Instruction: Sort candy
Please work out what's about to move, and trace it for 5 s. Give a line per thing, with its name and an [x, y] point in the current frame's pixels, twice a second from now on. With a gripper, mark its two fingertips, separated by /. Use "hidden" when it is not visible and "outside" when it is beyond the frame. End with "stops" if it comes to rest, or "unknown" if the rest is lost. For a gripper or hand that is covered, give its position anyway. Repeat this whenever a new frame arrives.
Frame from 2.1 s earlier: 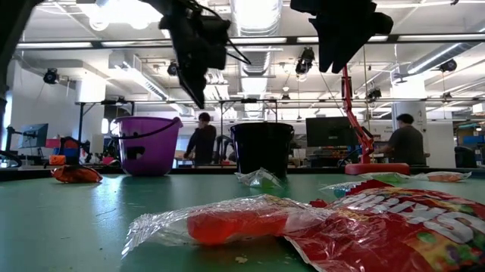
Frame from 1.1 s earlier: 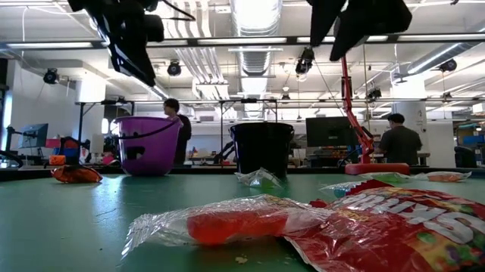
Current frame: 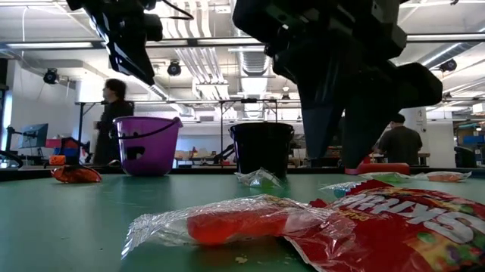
blue candy in clear wrapper: [345, 190] [345, 190] [347, 190] [352, 169] [396, 88] [433, 20] hidden hidden hidden hidden hidden
robot's right gripper: [322, 151]/[351, 162] [340, 163]/[365, 170] [353, 184]/[372, 188] [365, 187]/[365, 187] [385, 97]/[385, 97] outside outside outside outside outside outside

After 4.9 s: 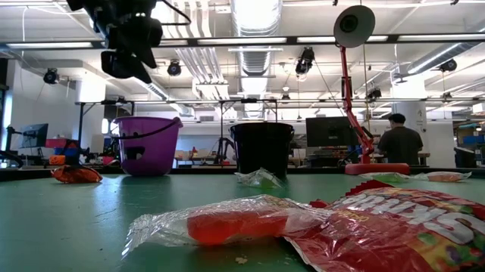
orange candy packet: hidden hidden hidden hidden hidden hidden hidden hidden hidden [23, 119] [118, 111]
robot's left gripper: [149, 81]/[153, 69] [130, 79]/[141, 64] [48, 50]/[66, 26] outside outside outside outside outside outside outside [138, 118]/[138, 118]
robot's right gripper: outside outside outside [393, 1]/[395, 7] stops

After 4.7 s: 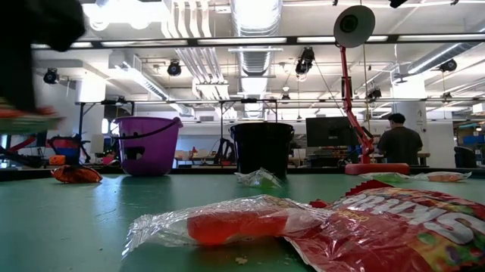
orange candy packet: [23, 119] [182, 106] [227, 97] [237, 95] [241, 108] [247, 110] hidden hidden hidden hidden hidden
robot's left gripper: [23, 120]/[23, 120] [188, 104]/[188, 104] [230, 92]/[230, 92] [243, 86]/[243, 86] [250, 104]/[250, 104] [248, 107]/[249, 106] [240, 103]/[241, 100] [210, 67]/[209, 60] [177, 32]/[171, 20] [157, 44]/[152, 33] [156, 38]/[152, 25]
robot's right gripper: outside/[393, 5] outside/[393, 5] [383, 2]/[387, 8] [375, 8]/[382, 13] [370, 16]/[379, 21] [364, 27]/[374, 30] [360, 34]/[370, 36] [350, 59]/[360, 61] [341, 94]/[352, 96] [287, 66]/[296, 79] [315, 67]/[327, 93]

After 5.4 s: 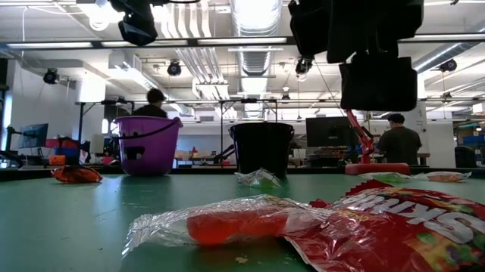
red Skittles bag: [396, 230] [396, 230] [396, 230] [394, 230] [389, 230] [394, 217] [360, 161] [287, 95] [253, 76] stops
red candy in clear wrapper: [229, 223] [229, 223] [229, 223] [227, 223] [216, 223] [214, 223] [222, 224] stops
robot's left gripper: [154, 34]/[152, 20] [143, 17]/[136, 2] [140, 14]/outside [140, 15]/[132, 0] [140, 17]/[132, 2] [132, 20]/[124, 5] [131, 21]/[121, 7] [155, 59]/[147, 48] [209, 65]/[209, 54] [231, 70]/[232, 58] [245, 77]/[246, 67]
robot's right gripper: [335, 61]/[347, 101] [332, 135]/[357, 169] [328, 141]/[357, 181] [361, 197]/[393, 232] [339, 218]/[366, 243] [352, 214]/[353, 214] [358, 140]/[358, 140] [275, 77]/[275, 77] [257, 67]/[257, 67] [254, 68]/[254, 68] [253, 65]/[253, 65]

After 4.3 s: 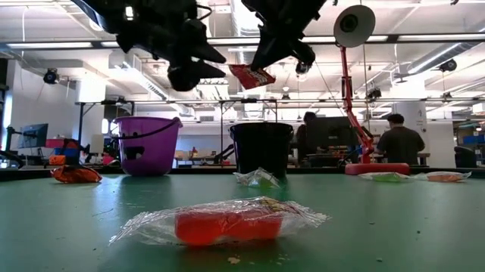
red Skittles bag: [252, 76] [252, 77] [252, 78] [238, 86] [220, 97] [176, 83] [148, 102] hidden hidden hidden hidden
robot's left gripper: [224, 74]/[224, 62] [242, 73]/[243, 62] [243, 75]/[244, 72] [243, 74]/[243, 74] [213, 90]/[213, 90] [171, 78]/[171, 78] [143, 95]/[143, 95] [140, 111]/[140, 111] [138, 111]/[141, 110] [139, 78]/[141, 75] [127, 77]/[129, 75]
robot's right gripper: [255, 68]/[255, 68] [253, 65]/[253, 65] [253, 63]/[253, 63] [253, 62]/[255, 64] [261, 68]/[266, 72] [264, 69]/[268, 72] [263, 74]/[267, 77] [259, 71]/[263, 74] [258, 70]/[262, 73] [254, 73]/[257, 75] [247, 62]/[254, 70]

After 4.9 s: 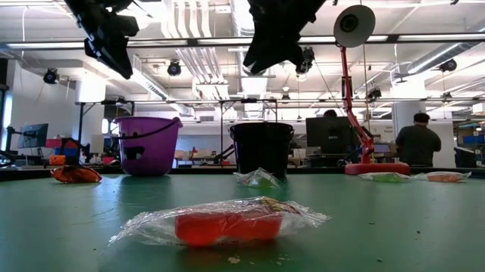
green candy in clear wrapper: [261, 180] [261, 180] [261, 180] [261, 180] [261, 180] [261, 175] [257, 150] [333, 67] [421, 44] hidden hidden
robot's left gripper: [129, 77]/[131, 75] [127, 66]/[128, 63] [126, 63]/[126, 60] [124, 62]/[125, 59] [125, 59]/[125, 55] [125, 59]/[125, 55] [125, 59]/[125, 56] [126, 61]/[126, 57] [126, 61]/[126, 58] [126, 61]/[126, 58] [128, 65]/[128, 62]
robot's right gripper: [248, 65]/[254, 71] [240, 84]/[253, 94] [234, 122]/[253, 132] [241, 162]/[262, 169] [254, 177]/[270, 180] [260, 181]/[268, 183] [259, 149]/[259, 149] [318, 61]/[318, 61] outside outside outside

